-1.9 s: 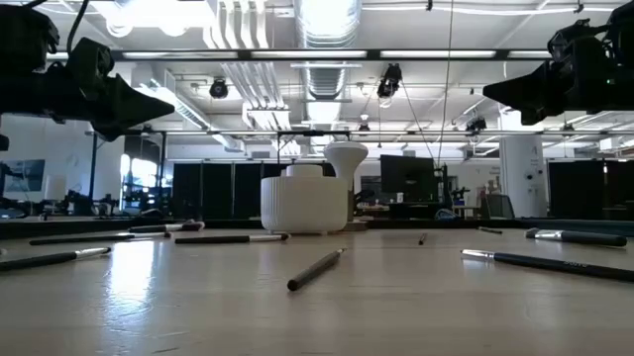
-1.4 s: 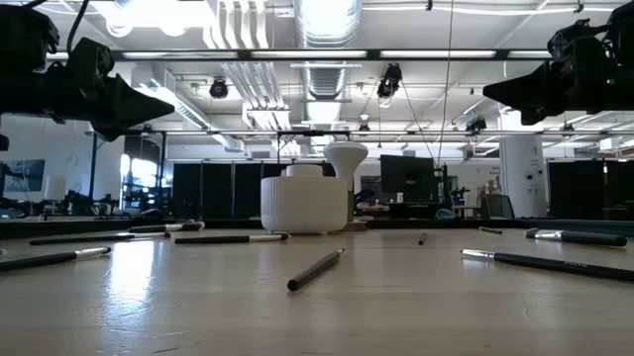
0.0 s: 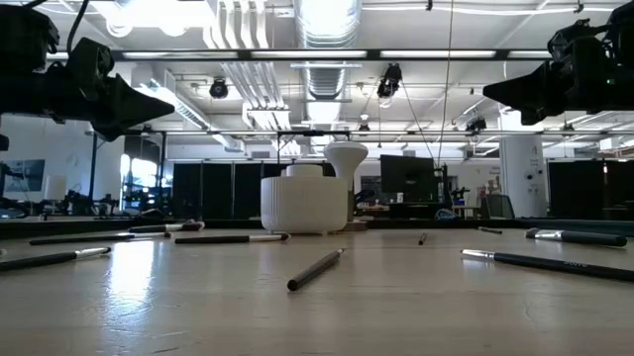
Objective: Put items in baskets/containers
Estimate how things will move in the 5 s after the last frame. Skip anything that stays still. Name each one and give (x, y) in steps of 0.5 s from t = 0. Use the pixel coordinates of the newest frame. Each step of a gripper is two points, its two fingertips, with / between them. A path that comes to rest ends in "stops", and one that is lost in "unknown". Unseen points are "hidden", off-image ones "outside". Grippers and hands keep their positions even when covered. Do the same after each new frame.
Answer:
thin black makeup brush: (100, 238) (100, 238) (100, 238) (100, 238) (100, 238) (100, 238) (100, 238) (100, 238) (101, 238) (98, 237) (193, 157)
robot's left gripper: (171, 122)/(171, 122) (173, 114)/(173, 114) (176, 94)/(176, 94) (186, 87)/(186, 87) (205, 142)/(205, 142) (234, 148)/(236, 146) (179, 198)/(184, 197) (151, 227)/(156, 229) (159, 236)/(164, 238) (163, 233)/(163, 233) (235, 132)/(235, 132)

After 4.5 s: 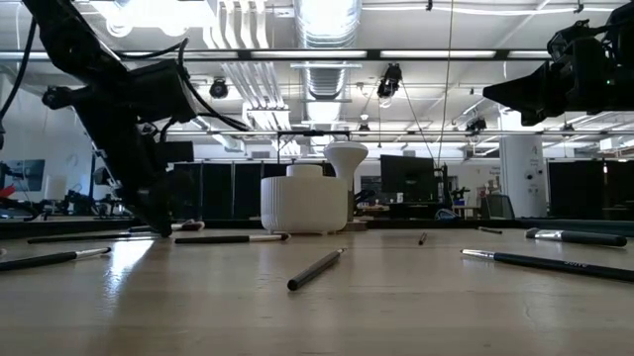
thin black makeup brush: (98, 237) (193, 157) (263, 117) (303, 121) (316, 147) (314, 168) (310, 182) stops
robot's left gripper: (163, 233)/(163, 233) (235, 132)/(235, 132) (277, 78)/(277, 78) (321, 85)/(321, 85) (326, 122)/(326, 122) (325, 133)/(327, 131) (294, 118)/(296, 117) (231, 158)/(231, 156) (220, 165)/(220, 164) stops
robot's right gripper: (484, 93)/(484, 93) (484, 93)/(484, 93) (484, 93)/(484, 93) (484, 93)/(484, 93) (484, 93)/(484, 93) (484, 93)/(484, 93) (484, 93)/(484, 93) (484, 93)/(484, 93) (484, 93)/(484, 93) (485, 76)/(485, 76) (486, 67)/(486, 67)

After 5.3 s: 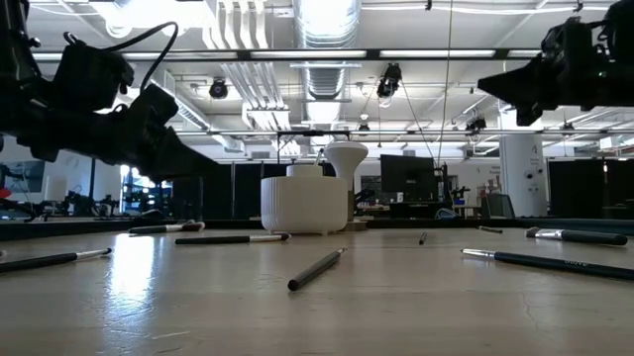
thick black foundation brush: (577, 237) (577, 237) (577, 237) (579, 237) (579, 236) (571, 227) (522, 186) (415, 128) (353, 114) (321, 119) (315, 130)
robot's right gripper: (477, 87)/(477, 87) (480, 160)/(480, 160) (521, 202)/(524, 203) (532, 234)/(544, 234) (522, 243)/(528, 243) (507, 227)/(507, 227) (462, 169)/(462, 169) (384, 82)/(384, 82) (342, 76)/(342, 76) (319, 82)/(319, 82) (315, 93)/(315, 93)

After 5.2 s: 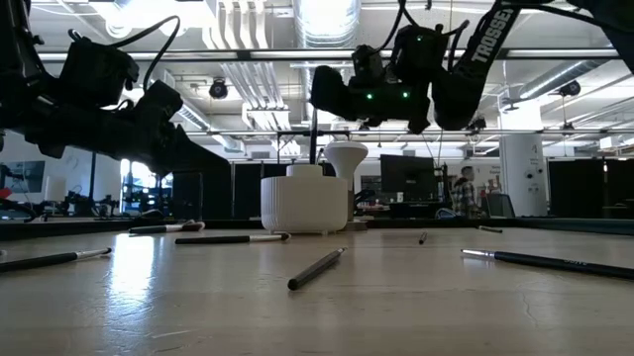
thick black foundation brush: (314, 133) (312, 145) (308, 162) (298, 174) stops
robot's left gripper: (227, 166)/(227, 165) (226, 168)/(226, 167) (226, 168)/(226, 167) (225, 171)/(225, 170) (236, 171)/(237, 171) (217, 192)/(218, 192) (182, 207)/(191, 208) (172, 223)/(182, 225) (171, 226)/(179, 228) (161, 217)/(172, 220) (168, 230)/(175, 232)
robot's right gripper: (313, 101)/(313, 101) (311, 110)/(311, 110) (308, 117)/(311, 119) (312, 119)/(312, 119) (350, 129)/(350, 129) (387, 102)/(387, 102) (393, 98)/(393, 98) stops

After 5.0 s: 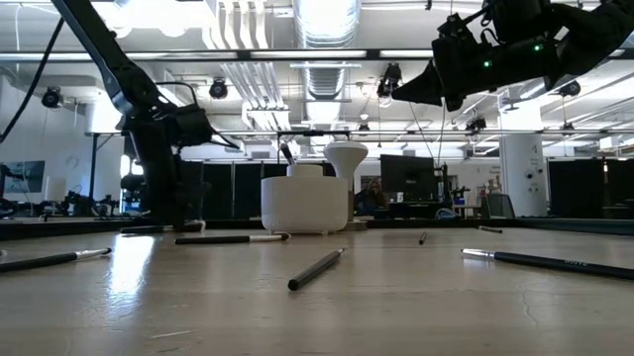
fluffy powder brush: (163, 228) (180, 203) (222, 152) (259, 150) (295, 162) (313, 173) stops
robot's left gripper: (169, 230)/(175, 232) (185, 202)/(186, 203) (227, 139)/(229, 138) (243, 94)/(243, 93) (285, 98)/(286, 97) (307, 123)/(307, 123) (287, 120)/(287, 120) (272, 135)/(272, 135) (272, 157)/(273, 157) (291, 201)/(292, 201) (291, 236)/(294, 238)

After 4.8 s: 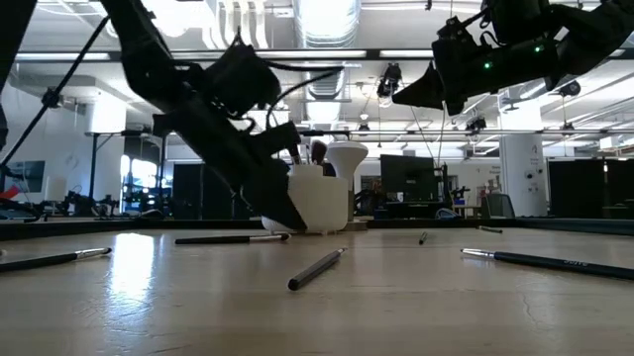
black eyeshadow brush with long silver ferrule: (233, 239) (233, 239) (228, 237) (237, 217) (244, 176) (247, 128) (257, 132) (285, 129) (296, 147) (304, 158) (290, 195)
robot's left gripper: (297, 228)/(300, 230) (282, 240)/(285, 243) (278, 242)/(278, 242) (286, 208)/(286, 208) (294, 153)/(294, 153) (264, 96)/(264, 96) (262, 100)/(262, 100) (306, 91)/(306, 91) (311, 115)/(311, 115) (314, 127)/(315, 126) (313, 115)/(315, 114)

